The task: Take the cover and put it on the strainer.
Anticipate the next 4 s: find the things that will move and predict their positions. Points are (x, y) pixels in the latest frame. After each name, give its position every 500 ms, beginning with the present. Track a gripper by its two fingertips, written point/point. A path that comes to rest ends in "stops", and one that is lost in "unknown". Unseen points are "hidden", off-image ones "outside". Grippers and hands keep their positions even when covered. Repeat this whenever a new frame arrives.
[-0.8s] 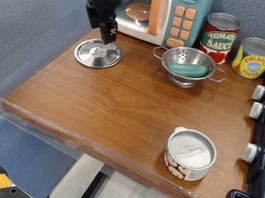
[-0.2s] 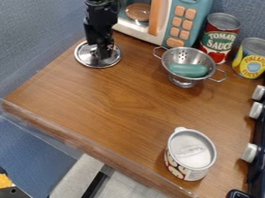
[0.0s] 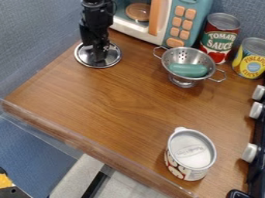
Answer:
round steel lid: (98, 53) (97, 52) (98, 52) (115, 48) (149, 45) (180, 54) (191, 62) stops
black robot gripper: (99, 61)/(99, 48) (96, 55)/(99, 47) (95, 54)/(100, 48) (112, 50)/(117, 44) (146, 47)/(151, 41) (176, 55)/(180, 49) (186, 63)/(191, 57) (184, 67)/(192, 55) (183, 69)/(193, 54)

